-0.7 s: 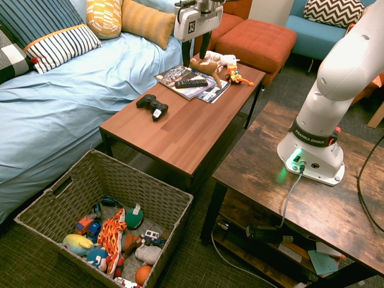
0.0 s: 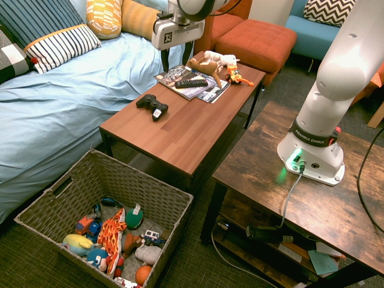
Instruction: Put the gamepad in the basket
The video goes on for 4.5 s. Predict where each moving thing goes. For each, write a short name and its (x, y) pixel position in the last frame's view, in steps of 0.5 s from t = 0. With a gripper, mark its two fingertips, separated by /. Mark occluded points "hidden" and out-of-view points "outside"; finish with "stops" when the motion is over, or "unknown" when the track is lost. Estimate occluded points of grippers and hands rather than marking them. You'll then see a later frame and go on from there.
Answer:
black gamepad: (152, 106) (152, 106) (152, 106) (152, 106) (152, 106) (151, 107) (150, 104) (140, 95) (121, 97) (106, 127)
robot gripper: (166, 72)/(184, 65) (157, 86)/(174, 79) (148, 99)/(165, 92) (146, 108)/(163, 101) (146, 112)/(162, 105) (147, 112)/(160, 106) (148, 109)/(158, 104) (138, 100)/(148, 95) (118, 105)/(130, 98) (102, 135)/(113, 126)

